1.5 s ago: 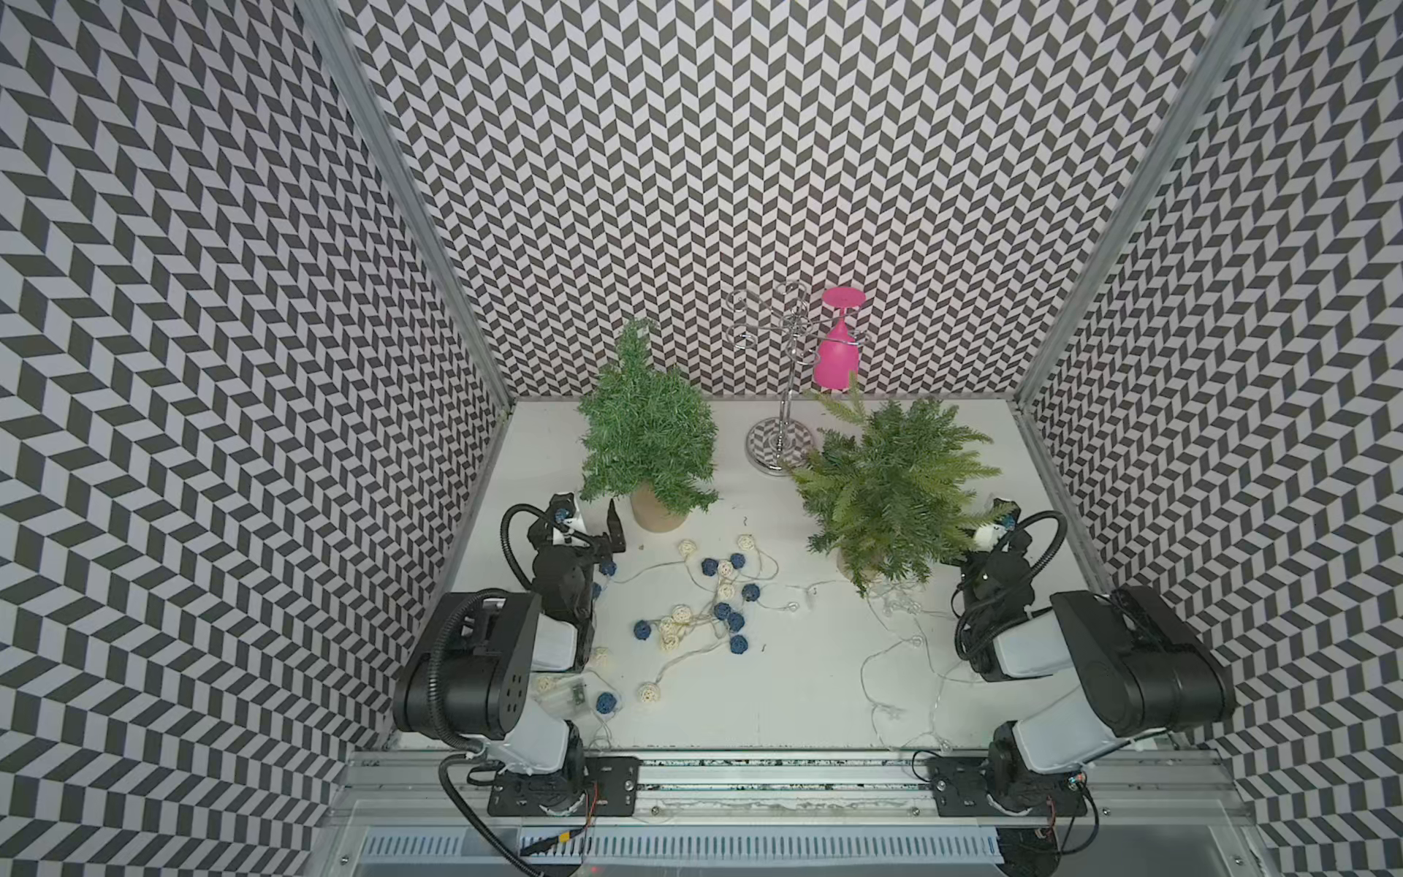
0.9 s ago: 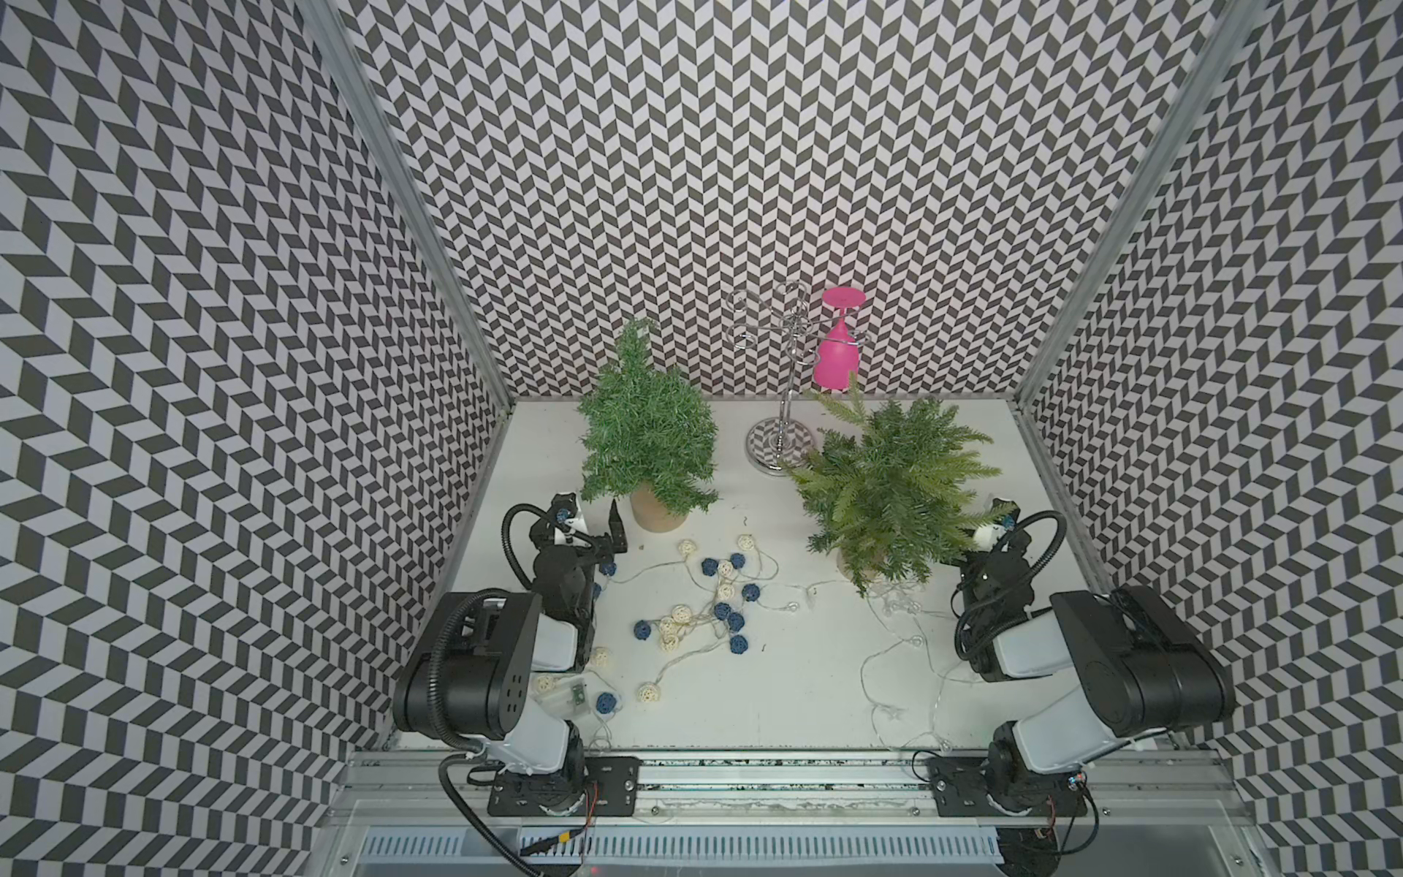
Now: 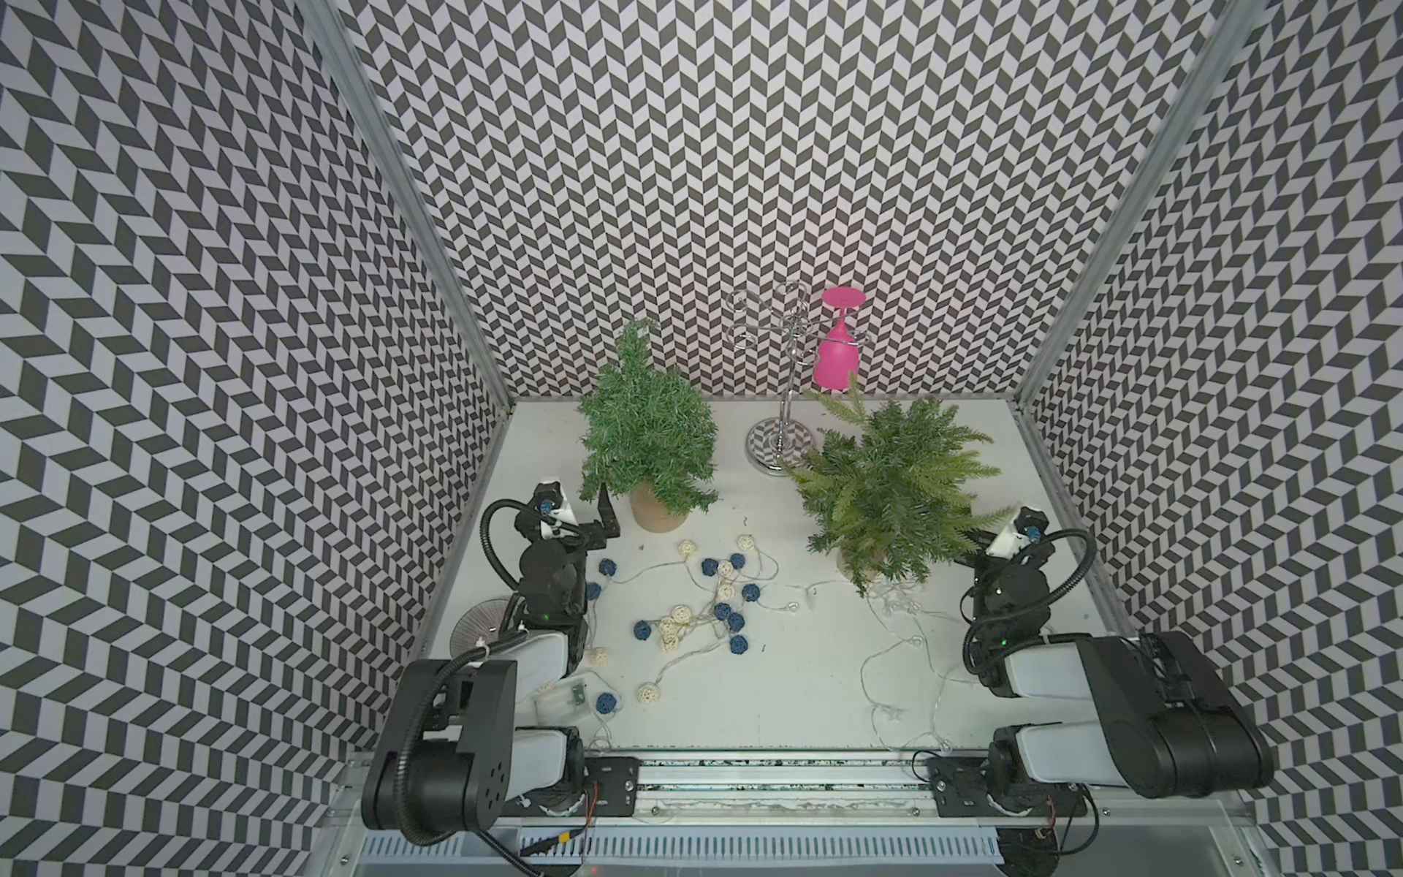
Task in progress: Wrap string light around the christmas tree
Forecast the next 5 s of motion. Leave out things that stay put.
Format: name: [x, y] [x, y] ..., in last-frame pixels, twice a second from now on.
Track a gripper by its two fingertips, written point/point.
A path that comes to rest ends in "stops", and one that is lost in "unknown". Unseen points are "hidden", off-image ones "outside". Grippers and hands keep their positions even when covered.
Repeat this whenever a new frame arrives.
left gripper: [559, 487]/[603, 485] [601, 488]/[648, 496] [643, 488]/[694, 508] [707, 531]/[749, 559] [780, 613]/[803, 642] [807, 633]/[824, 660] [812, 614]/[830, 641] [811, 602]/[833, 624] [811, 593]/[838, 613] [805, 589]/[833, 609] [791, 583]/[820, 607]
right gripper: [960, 535]/[991, 526] [963, 539]/[986, 519] [965, 543]/[981, 511] [964, 546]/[972, 506] [963, 550]/[968, 510] [962, 567]/[969, 526] [955, 585]/[961, 545] [955, 589]/[958, 550] [950, 598]/[957, 564] [937, 622]/[956, 595] [929, 633]/[945, 607]

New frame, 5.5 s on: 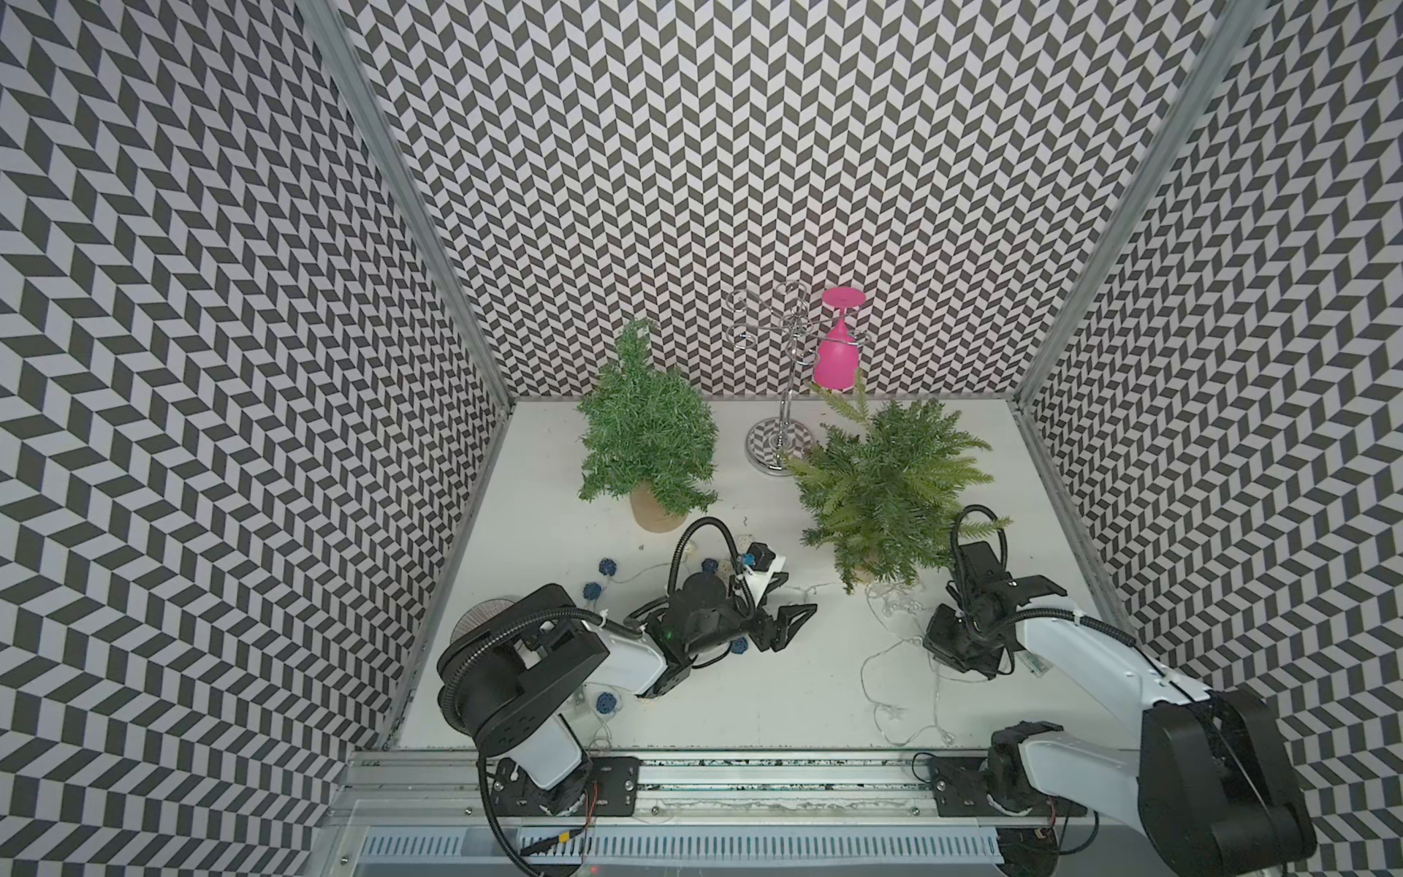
clear star string light: [905, 638] [905, 638] [905, 638] [905, 638] [905, 638] [905, 636] [904, 630] [895, 619] [885, 607] [868, 599] [856, 593]
left gripper: [789, 581]/[818, 605] [804, 601]/[829, 640] [864, 634]/[892, 688] [901, 626]/[933, 661] [913, 605]/[938, 623] [905, 606]/[911, 612] [890, 596]/[894, 601] [861, 570]/[865, 574] [849, 544]/[854, 548] [832, 524]/[836, 529] [821, 512]/[825, 516]
right gripper: [927, 645]/[934, 638] [936, 603]/[940, 596] [947, 566]/[951, 561] [937, 579]/[941, 574] [931, 588]/[937, 582] [934, 588]/[947, 579] [934, 583]/[961, 568] [926, 578]/[958, 550] [909, 577]/[940, 543] [879, 578]/[906, 553] [854, 579]/[877, 560]

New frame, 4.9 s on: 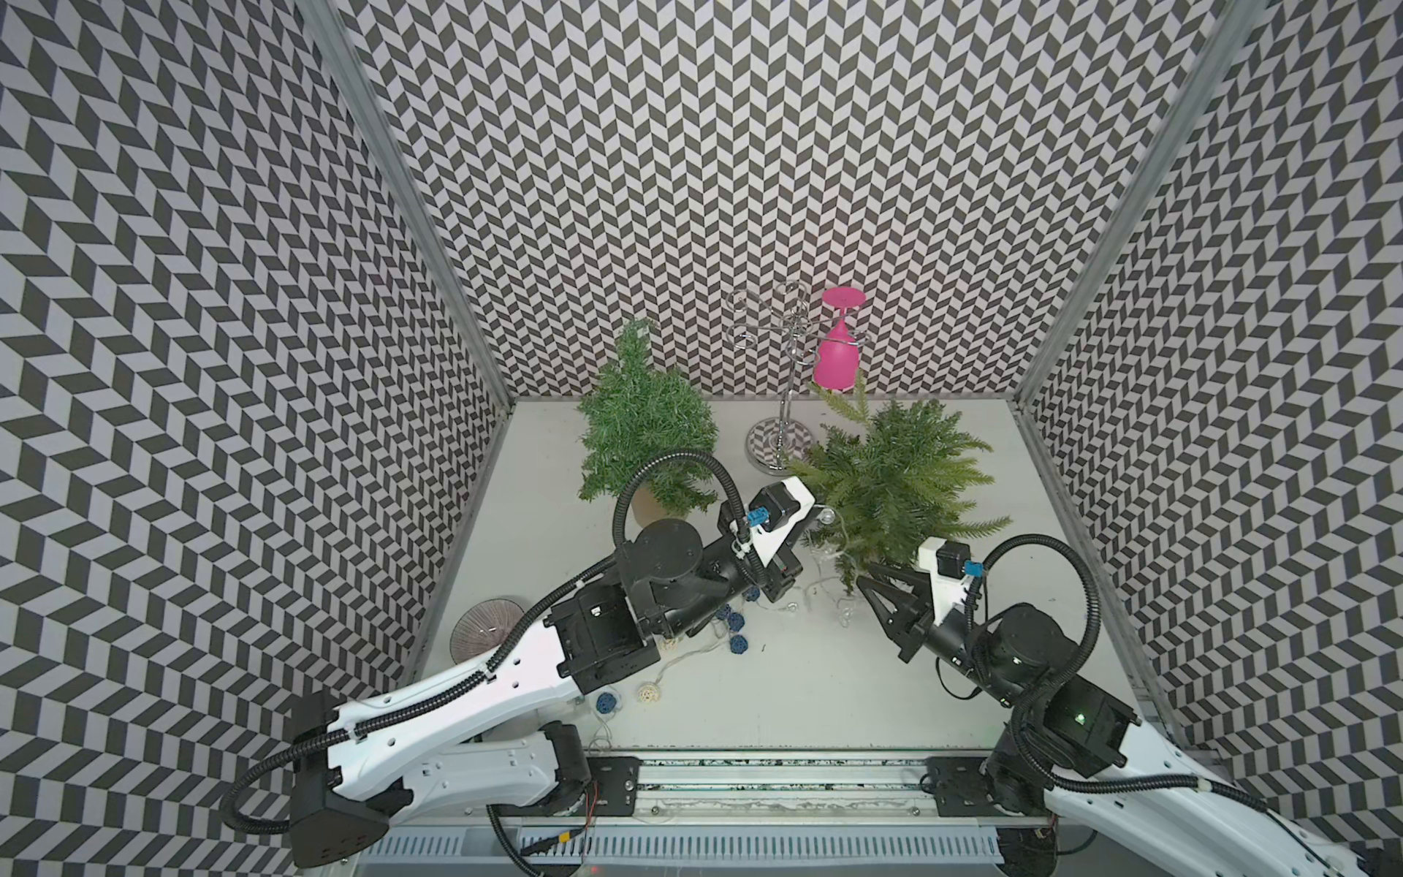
clear star string light: [855, 592] [862, 597] [868, 602] [881, 608] [892, 618] [880, 625] [881, 625] [881, 625] [880, 621] [876, 602] [869, 587]
left gripper: [818, 509]/[822, 513] [834, 525]/[839, 529] [844, 535]/[848, 540] [840, 535]/[848, 545] [839, 553]/[856, 572] [846, 586]/[871, 613] [838, 596]/[865, 626] [845, 600]/[866, 625] [850, 588]/[860, 598] [836, 513]/[841, 518] [837, 477]/[842, 481]
right gripper: [855, 579]/[879, 561] [848, 577]/[869, 556] [845, 571]/[858, 555] [869, 549]/[874, 544] [905, 526]/[910, 521] [906, 531]/[910, 526] [914, 535]/[919, 531] [914, 534]/[919, 529] [923, 528]/[928, 524] [967, 505]/[973, 500] [958, 497]/[965, 493]

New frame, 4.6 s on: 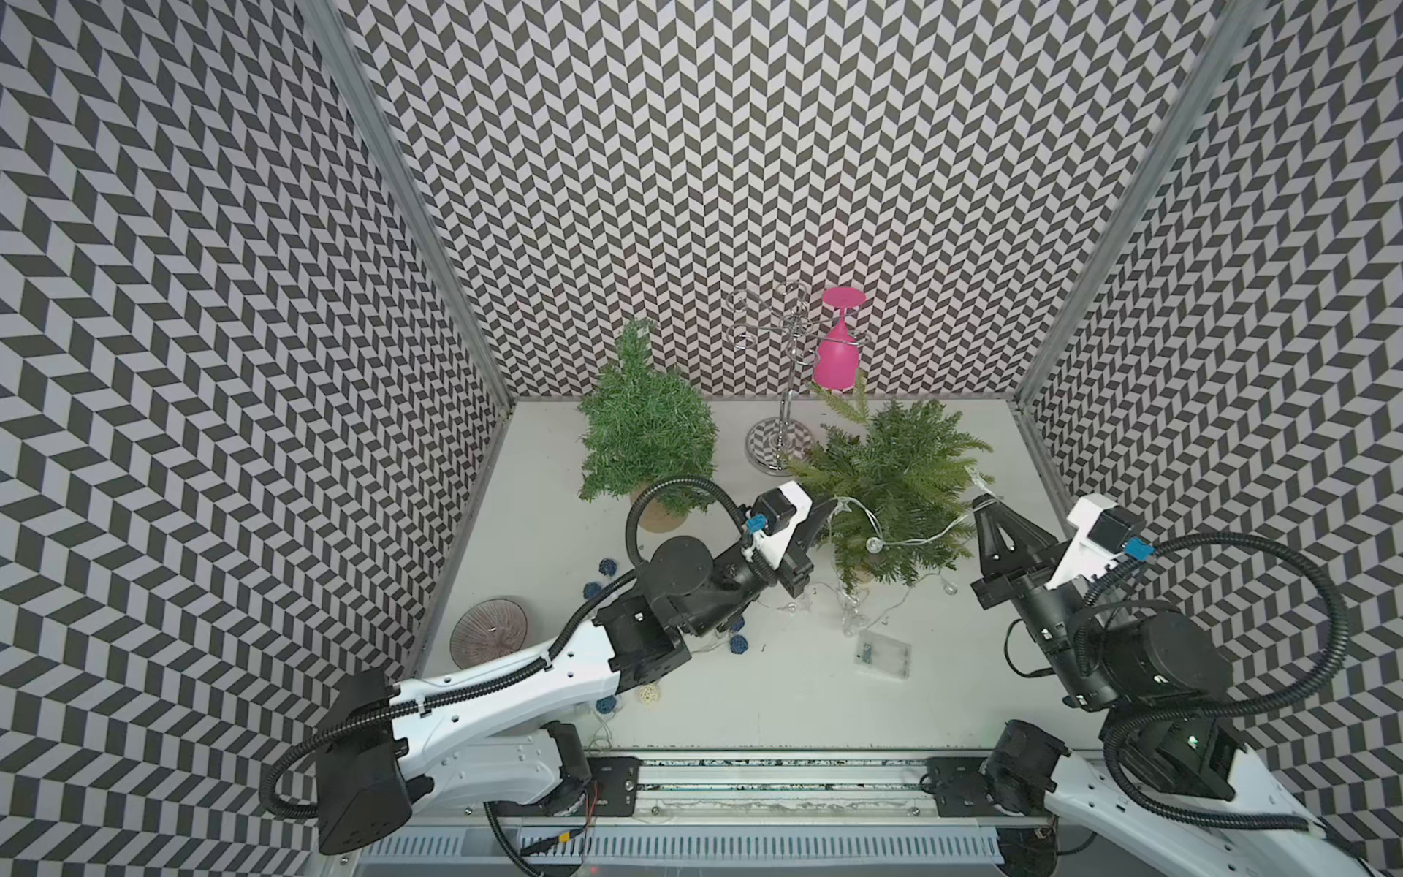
clear star string light: [875, 599] [867, 584] [859, 570] [859, 547] [859, 532] [857, 526] [855, 525] [850, 522] [842, 517] stops
left gripper: [833, 498]/[837, 502] [839, 471]/[843, 476] [844, 445]/[848, 449] [826, 412]/[830, 417] [832, 393]/[836, 398] [853, 386]/[857, 390] [830, 383]/[834, 388] [804, 377]/[809, 381] [741, 392]/[745, 397] [774, 377]/[778, 381] [826, 393]/[829, 397]
right gripper: [976, 500]/[982, 496] [954, 497]/[960, 492] [932, 493]/[938, 489] [963, 451]/[969, 446] [980, 431]/[987, 428] [1000, 430]/[1006, 428] [992, 434]/[999, 432] [984, 441]/[991, 438] [976, 443]/[982, 441] stops

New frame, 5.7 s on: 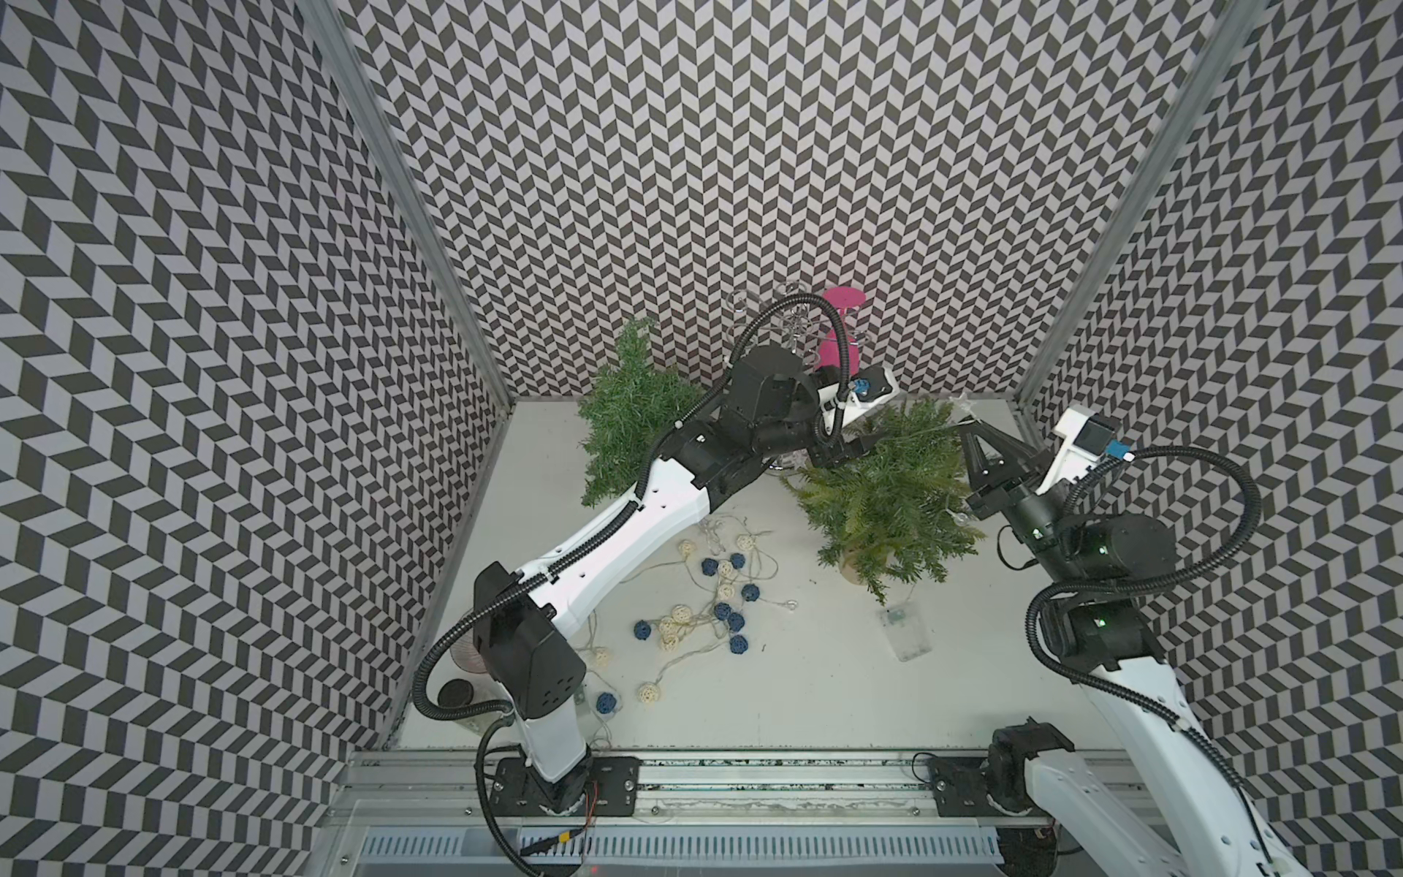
left gripper: [899, 414]/[901, 419] [907, 412]/[909, 417] [909, 411]/[912, 421] [897, 418]/[902, 434] [900, 431]/[903, 443] [910, 437]/[912, 444] [918, 435]/[920, 440] [911, 419]/[913, 423] [888, 397]/[890, 401] [903, 375]/[905, 379] [919, 362]/[921, 366]
right gripper: [962, 425]/[969, 421] [961, 425]/[968, 421] [962, 426]/[969, 422] [964, 427]/[970, 422] [961, 425]/[968, 421] [959, 424]/[965, 420] [958, 423]/[965, 419] [957, 422]/[964, 419] [956, 421]/[962, 419] [973, 406]/[980, 401] [989, 395]/[995, 390]

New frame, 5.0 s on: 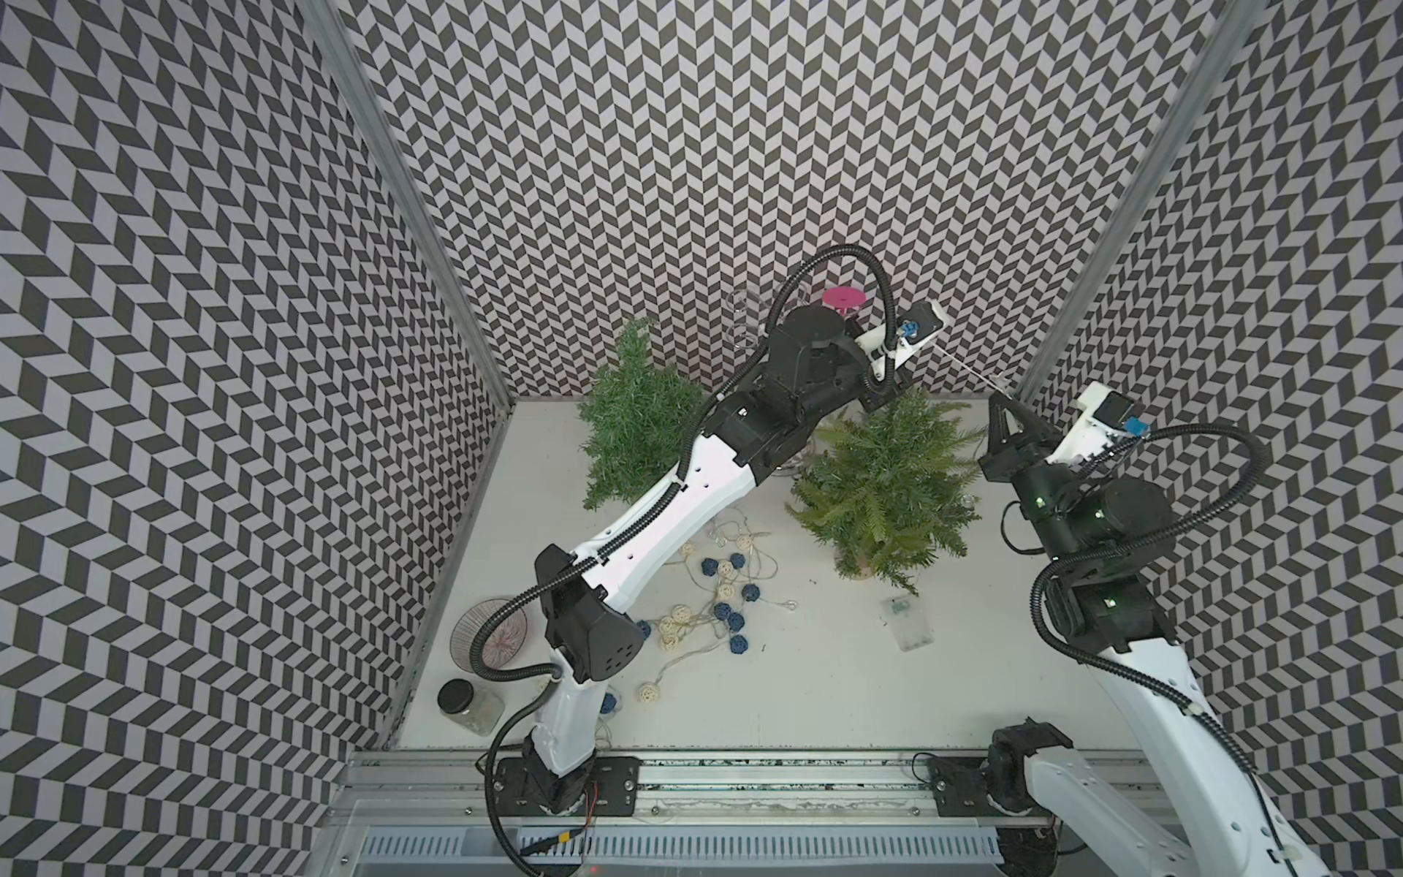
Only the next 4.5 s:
left gripper: [919, 362]/[921, 366] [910, 363]/[912, 367] [900, 371]/[902, 375] [894, 383]/[896, 388] [890, 391]/[893, 396] [875, 377]/[878, 381] [878, 382]/[886, 392] [883, 378]/[897, 392] [832, 392]/[859, 406] [747, 424]/[788, 435]
right gripper: [989, 395]/[995, 390] [978, 384]/[985, 380] [970, 390]/[976, 384] [965, 409]/[967, 398] [955, 427]/[957, 414] [957, 432]/[958, 410] [965, 464]/[967, 437] [966, 489]/[965, 457] [968, 489]/[982, 467] [977, 482]/[1018, 477]

